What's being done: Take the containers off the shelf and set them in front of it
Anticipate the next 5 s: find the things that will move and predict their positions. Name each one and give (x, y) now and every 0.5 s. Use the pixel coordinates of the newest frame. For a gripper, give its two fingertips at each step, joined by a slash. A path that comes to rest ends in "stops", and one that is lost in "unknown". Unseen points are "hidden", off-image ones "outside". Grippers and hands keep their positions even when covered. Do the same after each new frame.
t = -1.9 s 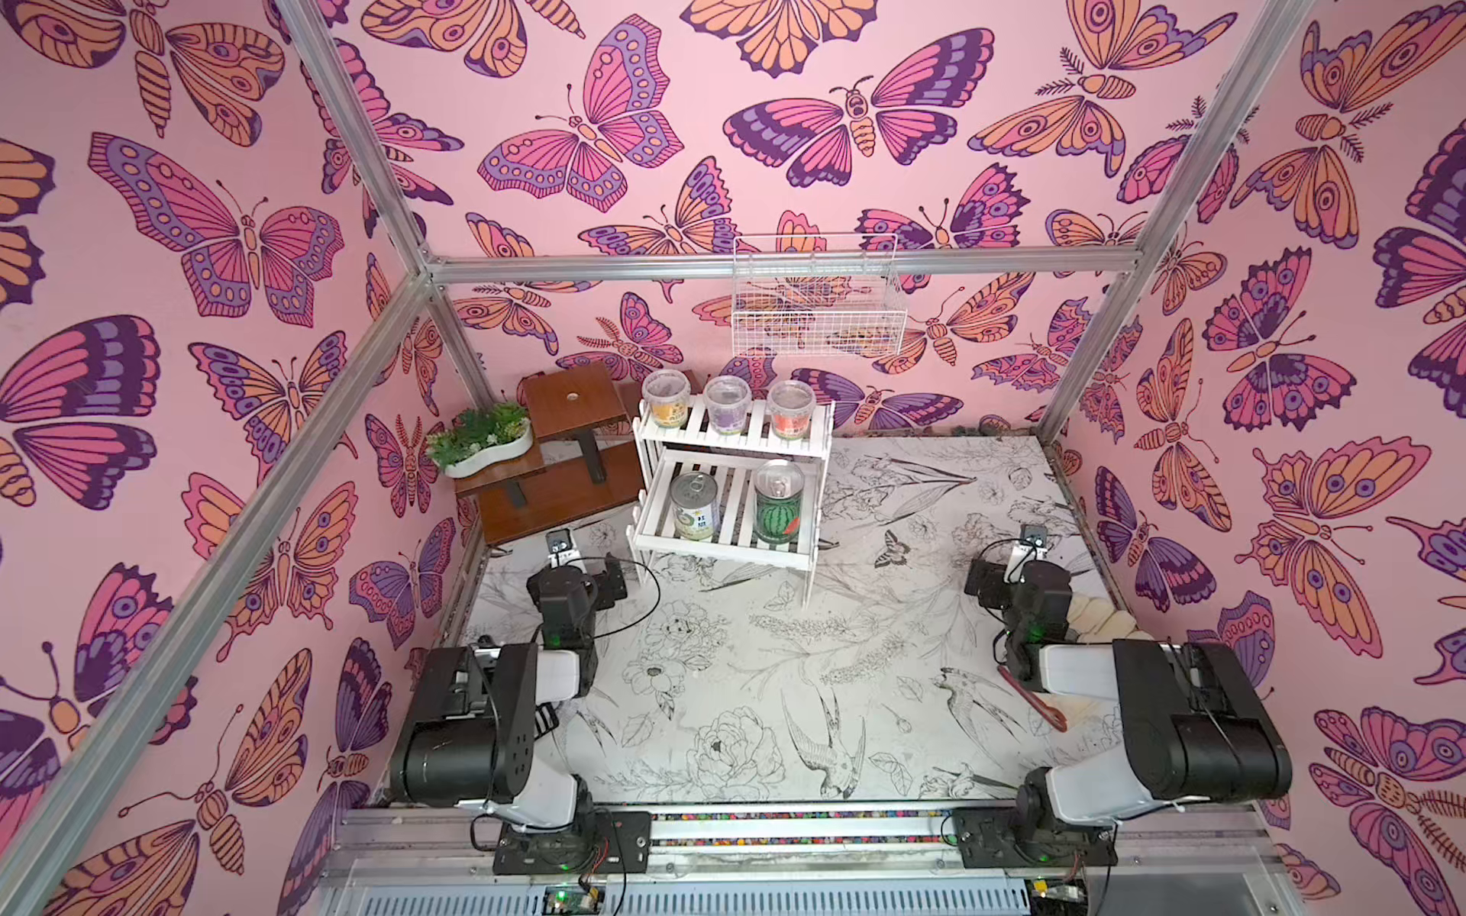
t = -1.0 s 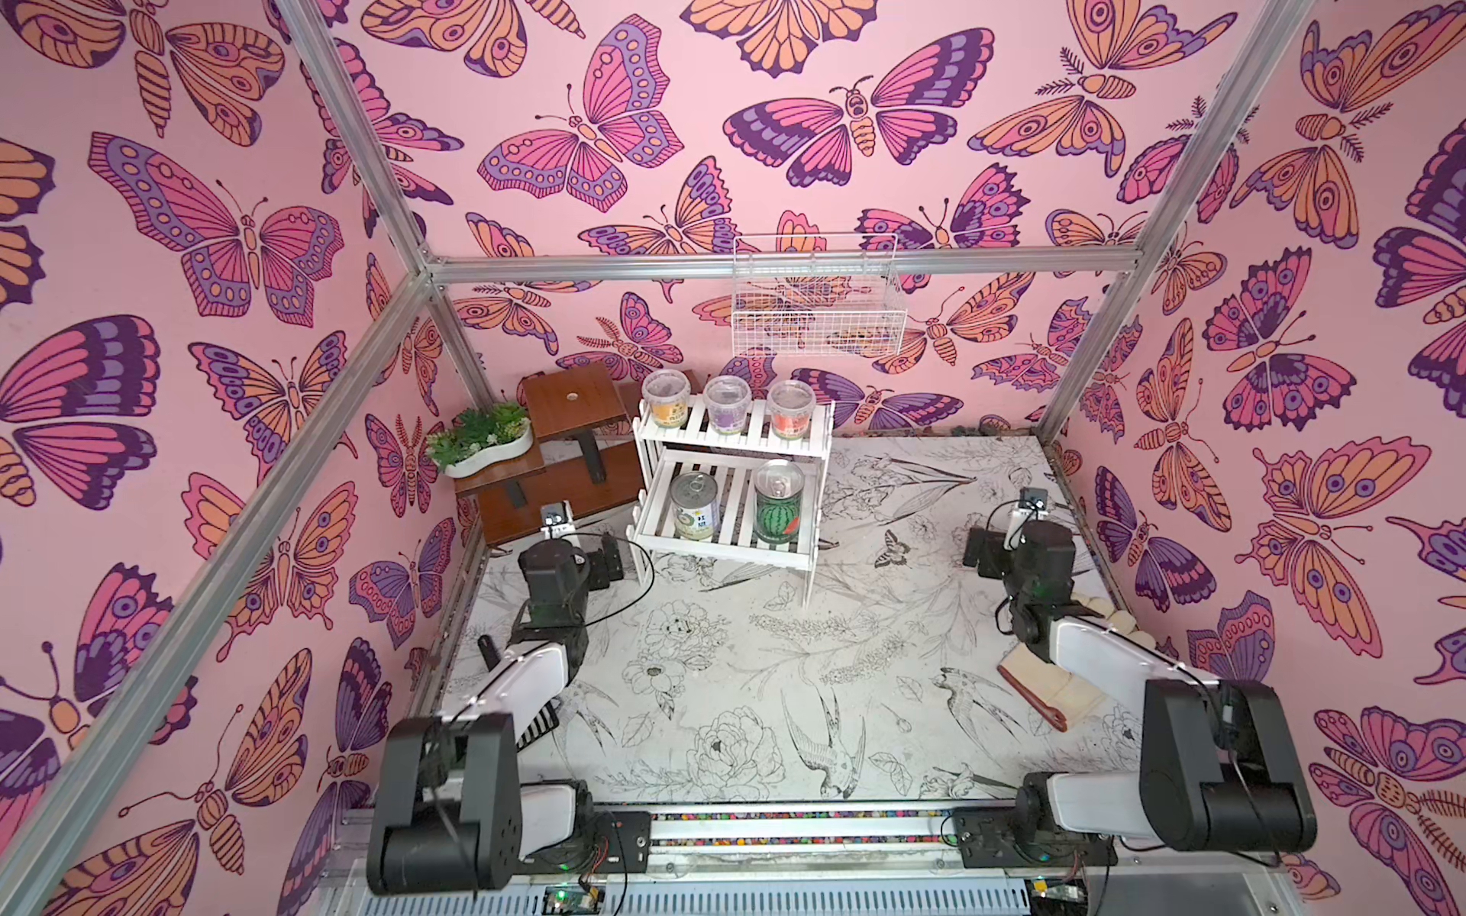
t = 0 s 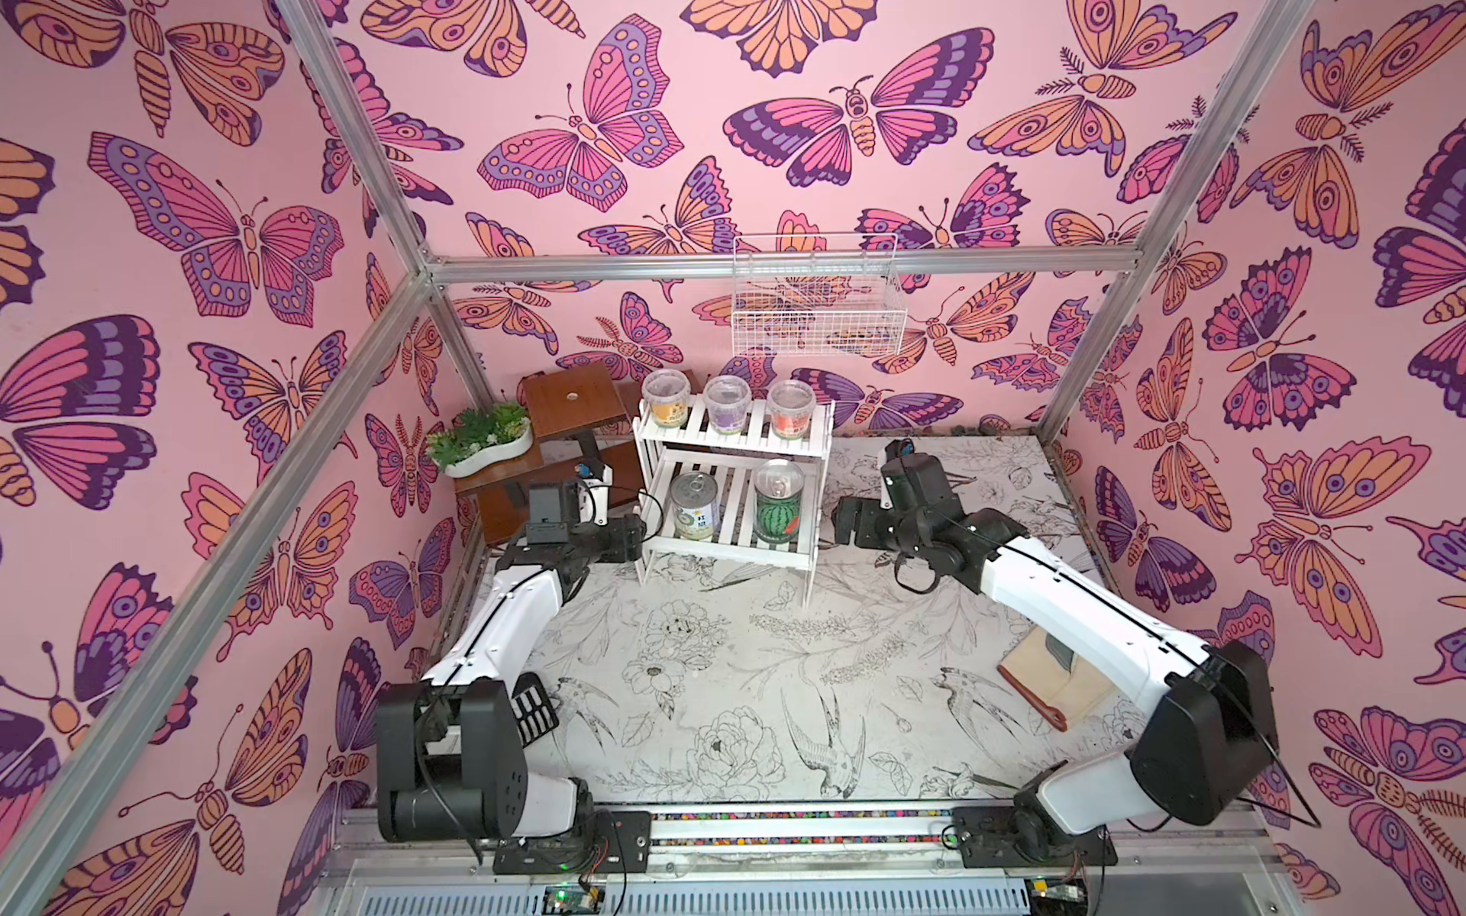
white slatted shelf: (731, 490) (736, 490) (739, 490) (752, 492) (777, 502) (792, 509) (798, 511) stops
clear cup with yellow contents: (667, 398) (669, 399) (673, 401) (683, 401) (713, 411) (726, 423) stops
clear cup with purple contents: (726, 405) (729, 405) (732, 405) (745, 405) (774, 415) (789, 426) stops
clear cup with red contents: (790, 410) (793, 410) (797, 410) (809, 410) (839, 420) (855, 427) stops
jar with green label: (777, 502) (779, 502) (783, 504) (795, 506) (825, 516) (843, 523) (851, 521) stops
jar with pale yellow label: (694, 506) (697, 507) (700, 508) (711, 508) (738, 520) (756, 531) (763, 534) stops
robot's left gripper: (607, 528)/(647, 528) (627, 526)/(647, 526) (641, 527)/(650, 528) (655, 528)/(661, 529) (679, 540)/(685, 540) (696, 556)/(703, 556) (702, 562)/(709, 562) (695, 568)/(730, 573) (677, 565)/(733, 577) (672, 546)/(729, 559) (664, 540)/(718, 547)
robot's right gripper: (833, 516)/(889, 521) (805, 540)/(852, 545) (812, 539)/(838, 542) (825, 540)/(837, 541) (855, 553)/(867, 553) (876, 560)/(888, 559) (881, 559)/(894, 558) (891, 547)/(931, 543) (899, 530)/(961, 525) (894, 477)/(955, 464) (860, 452)/(915, 436)

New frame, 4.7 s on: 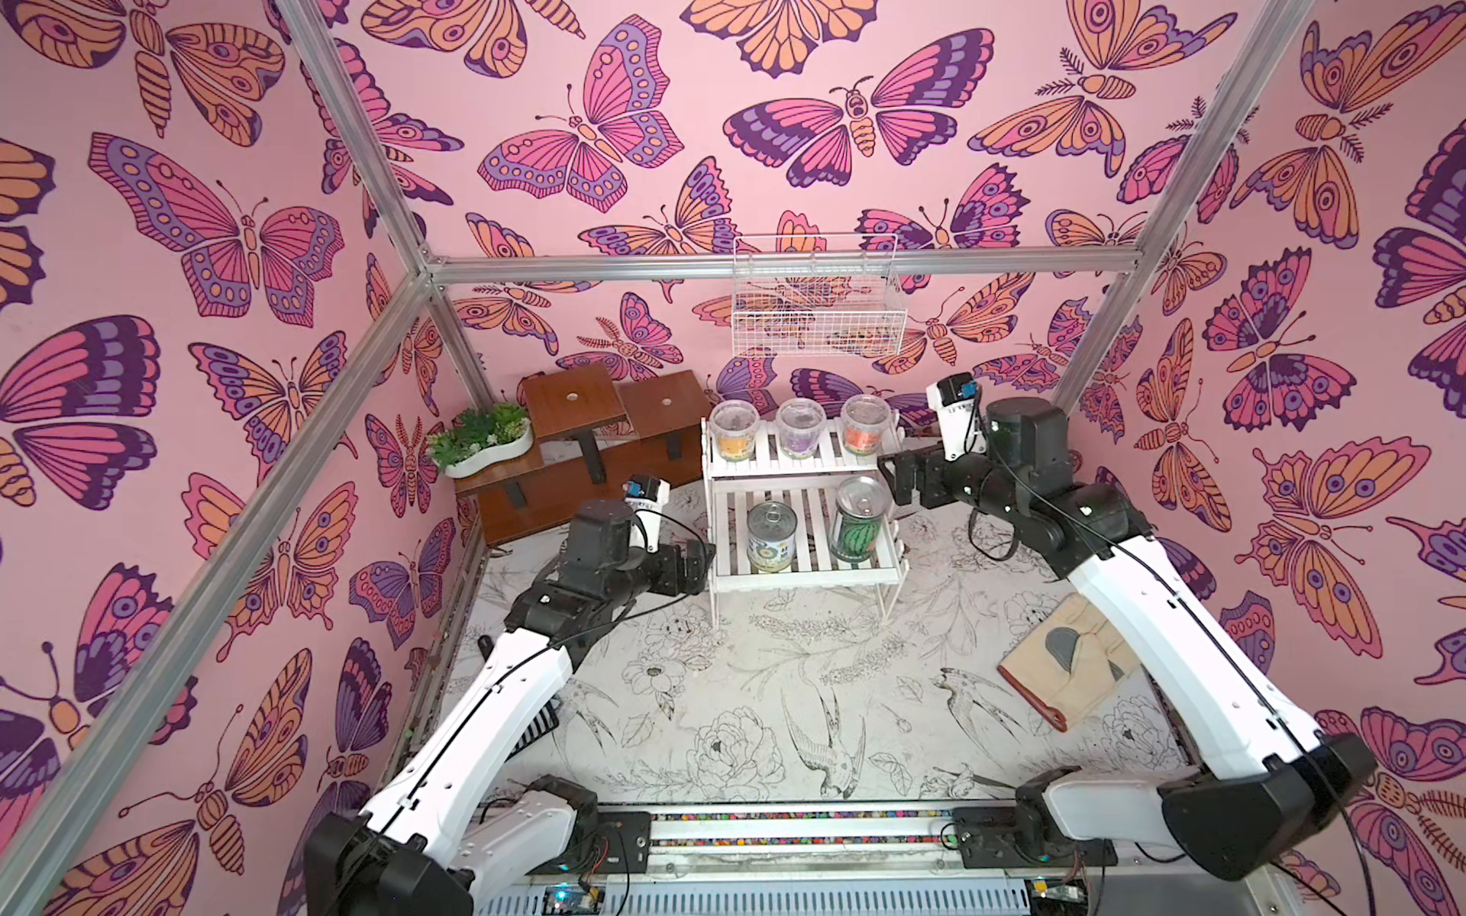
clear cup with red contents: (864, 424) (864, 424) (864, 423) (866, 421) (881, 421) (899, 498) (891, 591) (880, 631) (871, 645) stops
robot's right gripper: (879, 461)/(938, 447) (854, 447)/(909, 430) (836, 435)/(888, 418) (840, 423)/(876, 411) (853, 420)/(889, 408) (872, 500)/(910, 483) (866, 599)/(903, 581) (856, 632)/(891, 617) (852, 639)/(887, 628) (847, 648)/(882, 638) (841, 649)/(891, 636)

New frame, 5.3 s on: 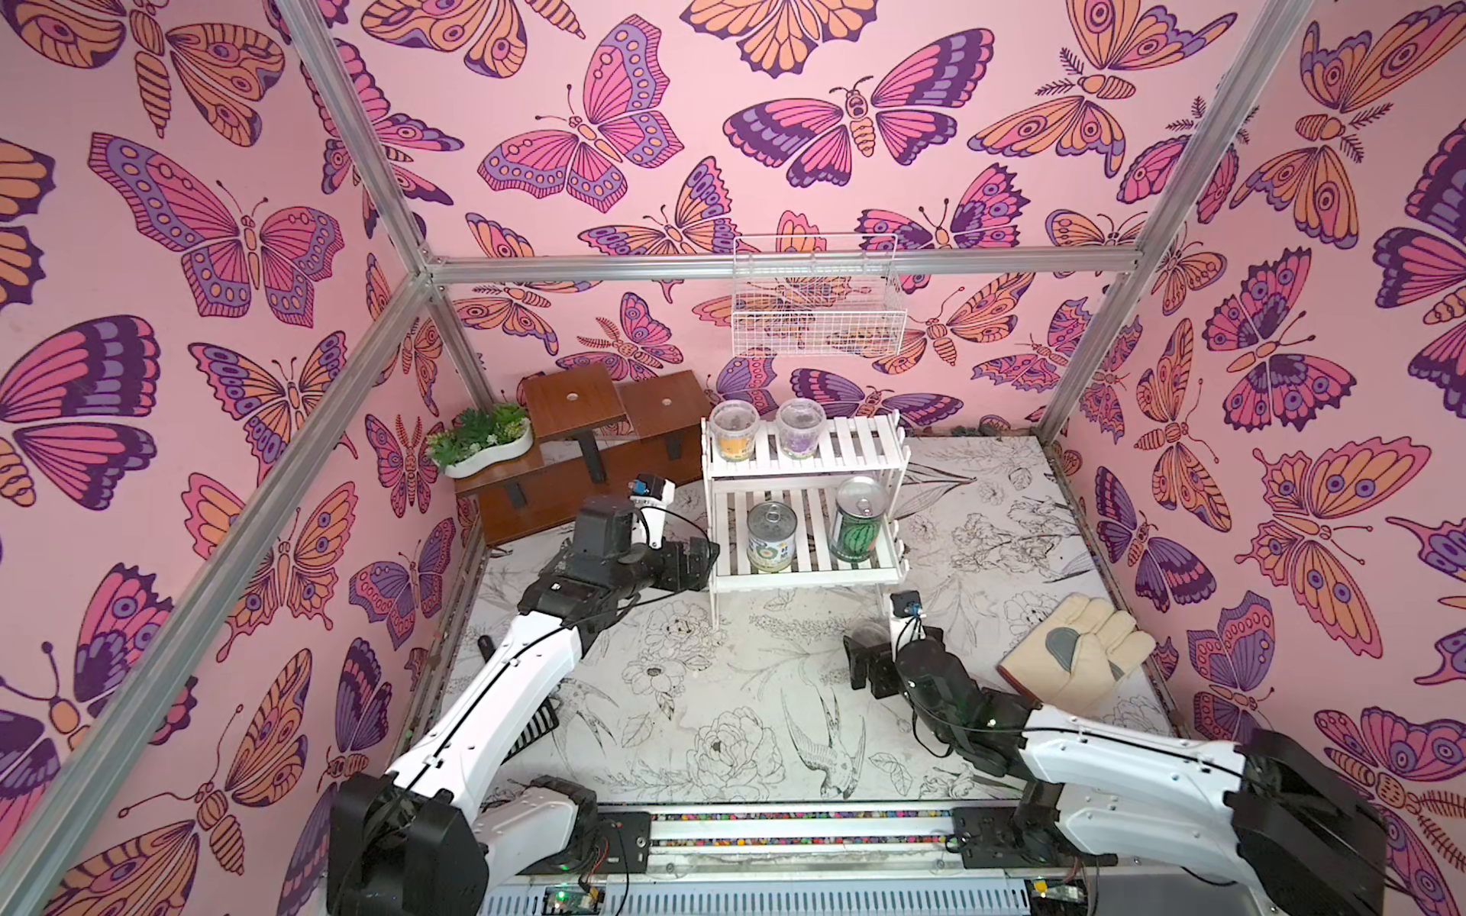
clear cup with purple contents: (799, 428) (799, 428) (799, 428) (799, 428) (799, 428) (799, 428) (799, 427) (807, 426) (823, 444) (830, 537) (820, 616)
robot's right gripper: (846, 640)/(902, 627) (846, 604)/(904, 581) (844, 518)/(898, 487) (802, 472)/(848, 441) (780, 449)/(825, 419) (774, 422)/(812, 397) (777, 419)/(807, 399) (781, 421)/(812, 400) (796, 432)/(829, 408) (804, 533)/(835, 500) (797, 631)/(826, 598)

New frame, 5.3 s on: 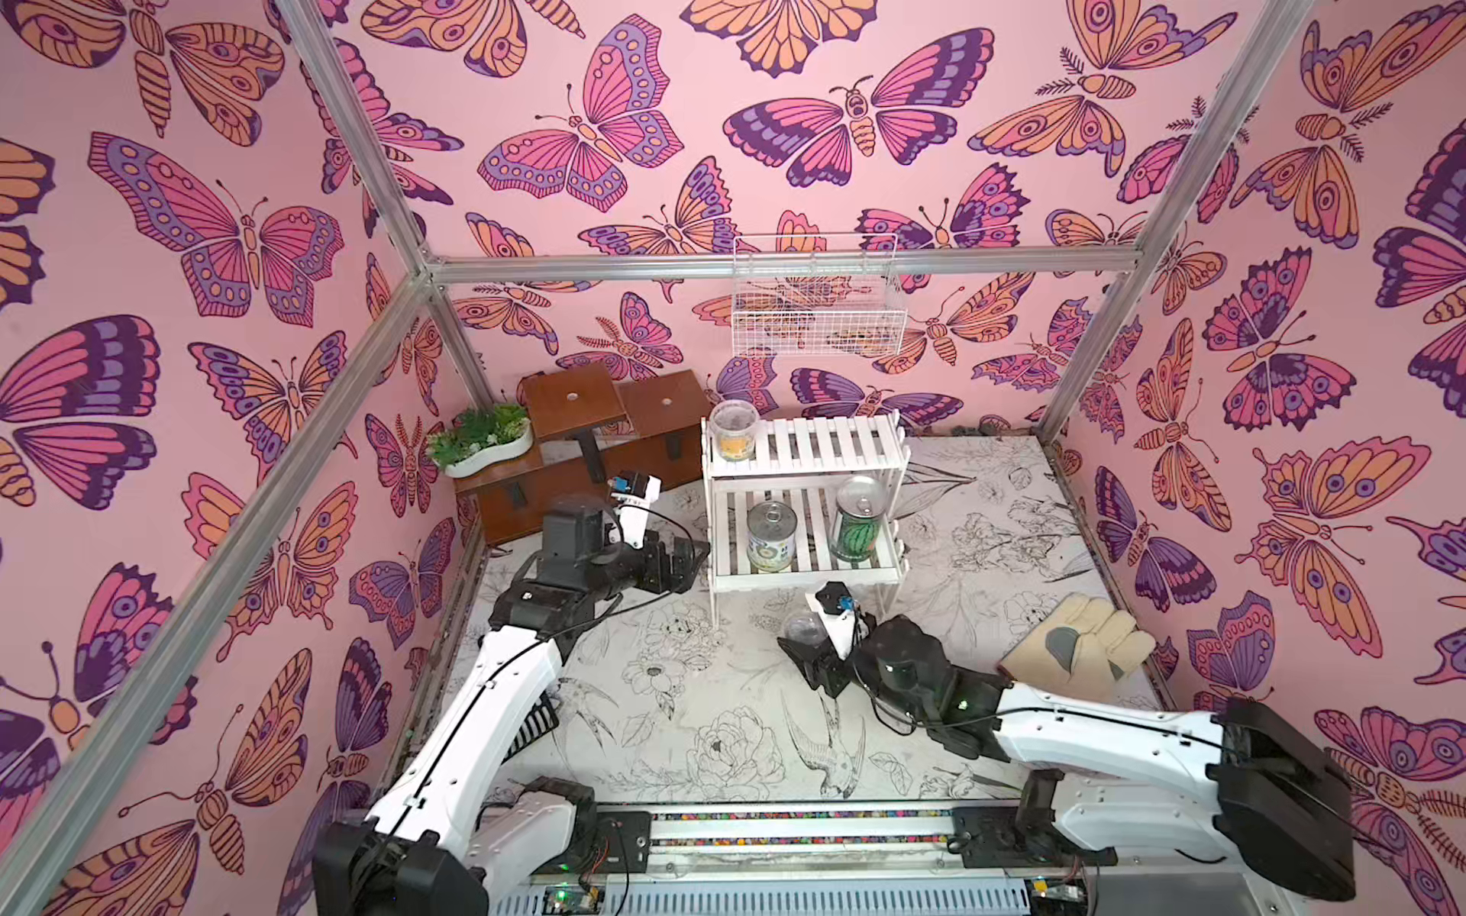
clear cup with yellow contents: (733, 431) (733, 431) (733, 431) (733, 431) (733, 431) (733, 431) (733, 431) (733, 431) (733, 428) (736, 441) (740, 481)
robot's left gripper: (659, 537)/(709, 548) (657, 537)/(708, 548) (654, 537)/(706, 547) (654, 537)/(705, 548) (652, 536)/(704, 547) (668, 489)/(718, 508) (692, 448)/(739, 471) (713, 425)/(759, 451) (730, 415)/(769, 440) (735, 418)/(768, 438) (735, 470)/(770, 498)
robot's right gripper: (782, 640)/(812, 610) (775, 643)/(806, 618) (776, 646)/(807, 624) (774, 644)/(808, 621) (766, 640)/(811, 611) (763, 634)/(814, 599) (825, 591)/(880, 561) (867, 569)/(920, 550) (876, 563)/(927, 547) stops

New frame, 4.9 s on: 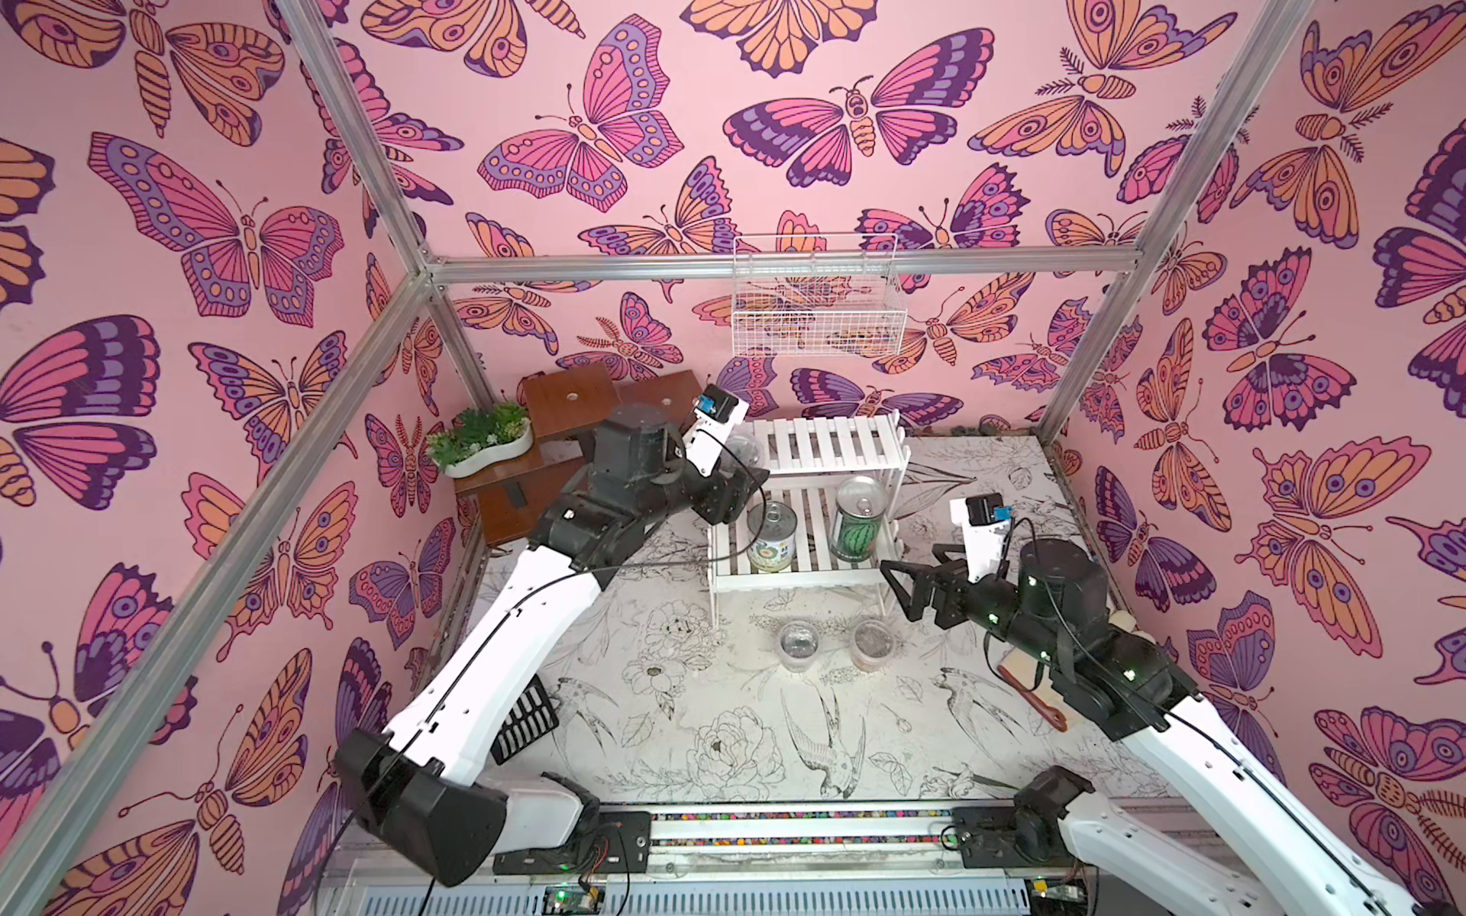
clear cup with yellow contents: (740, 460) (740, 563) (741, 612) (741, 637) (738, 641) hidden hidden (726, 646) stops
robot's left gripper: (733, 449)/(768, 475) (730, 544)/(765, 573) (733, 598)/(768, 624) (732, 618)/(766, 640) (727, 622)/(762, 641) (719, 633)/(755, 649) (715, 632)/(755, 650) (707, 626)/(758, 648) (698, 613)/(752, 637) (705, 586)/(761, 614) (697, 583)/(755, 610)
robot's right gripper: (883, 565)/(933, 550) (891, 573)/(940, 557) (889, 581)/(937, 566) (889, 584)/(938, 570) (892, 585)/(940, 570) (894, 586)/(942, 570) (892, 589)/(940, 574) (886, 588)/(935, 574) (861, 568)/(913, 549) (840, 534)/(892, 512) (829, 515)/(882, 493)

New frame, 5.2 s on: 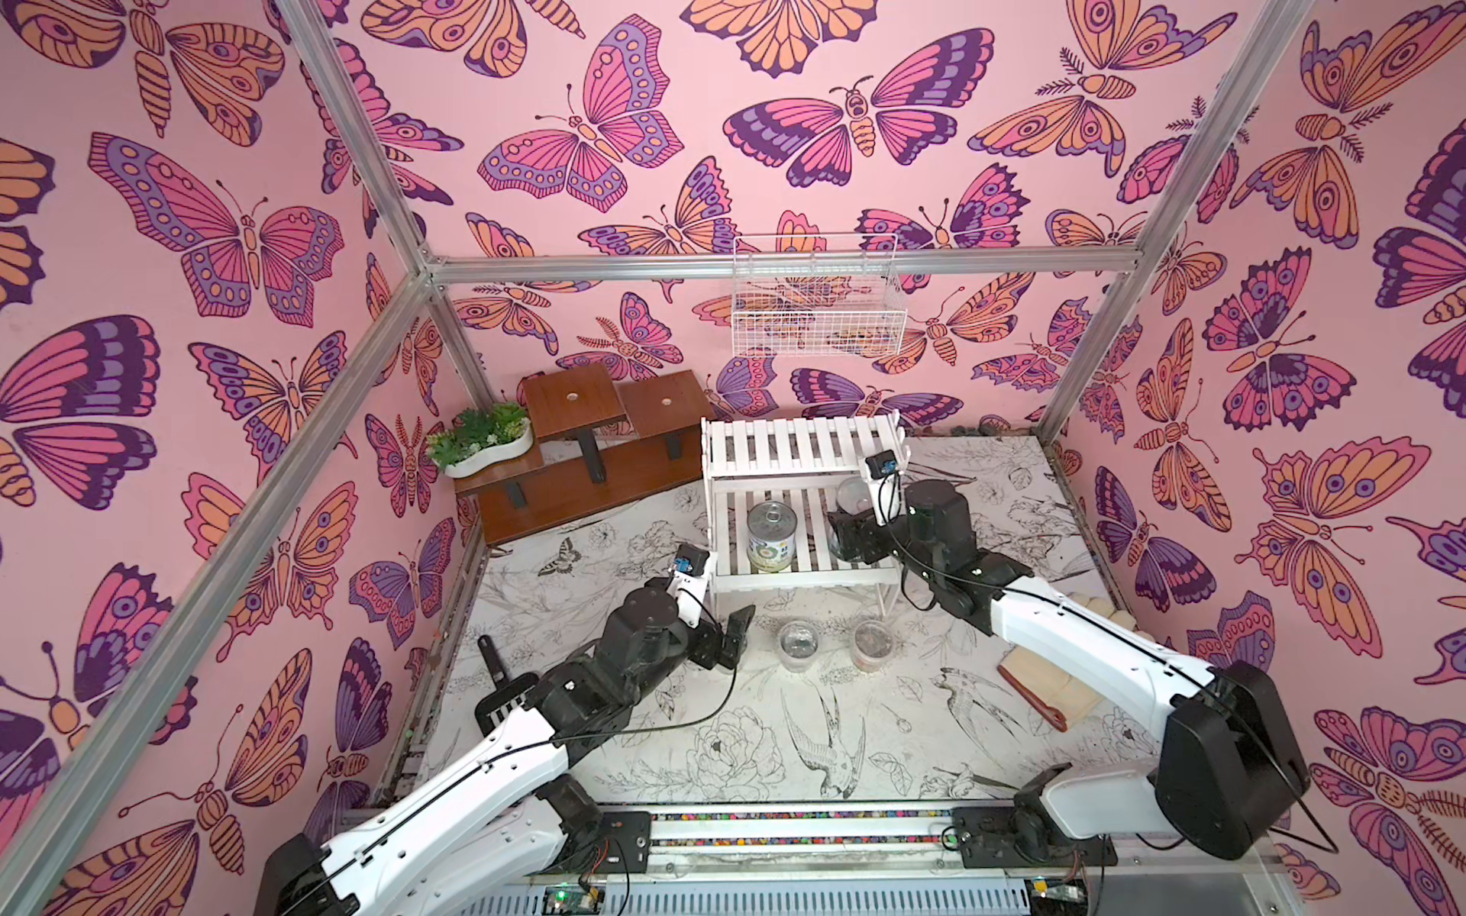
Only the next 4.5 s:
jar with green label: (857, 518) (859, 519) (872, 543) (880, 640) (880, 682) (885, 690) stops
robot's left gripper: (695, 582)/(752, 608) (692, 580)/(749, 605) (692, 581)/(750, 606) (692, 581)/(749, 606) (691, 578)/(749, 602) (692, 578)/(749, 602) (692, 578)/(749, 602) (692, 578)/(750, 602) (710, 559)/(766, 586) (727, 547)/(782, 575)
robot's right gripper: (830, 516)/(879, 495) (838, 513)/(878, 496) (852, 534)/(893, 512) (856, 643)/(895, 612) (857, 680)/(896, 651) (861, 683)/(903, 660) (862, 689)/(904, 668) (858, 693)/(913, 667) (867, 679)/(924, 653) (894, 658)/(954, 631)

